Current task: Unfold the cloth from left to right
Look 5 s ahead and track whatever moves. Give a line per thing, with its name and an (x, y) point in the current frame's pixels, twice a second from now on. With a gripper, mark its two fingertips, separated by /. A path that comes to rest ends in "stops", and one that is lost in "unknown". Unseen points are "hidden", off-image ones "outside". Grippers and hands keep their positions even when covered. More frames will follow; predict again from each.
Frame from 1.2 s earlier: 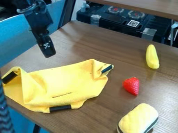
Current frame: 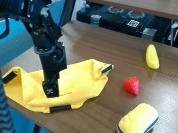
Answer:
yellow cloth: (57, 87) (57, 87) (57, 87) (57, 87) (56, 86) (56, 81) (56, 76) (56, 73) (56, 71) (56, 69) (56, 69)
black robot gripper: (53, 97)/(51, 92) (56, 103)/(55, 97) (58, 107)/(59, 101) (59, 106)/(60, 103) (56, 84)/(55, 82) (55, 62)/(54, 61) (56, 49)/(55, 48) (57, 41)/(55, 40) (55, 38)/(53, 37) (53, 35)/(51, 34) (52, 35)/(51, 34)

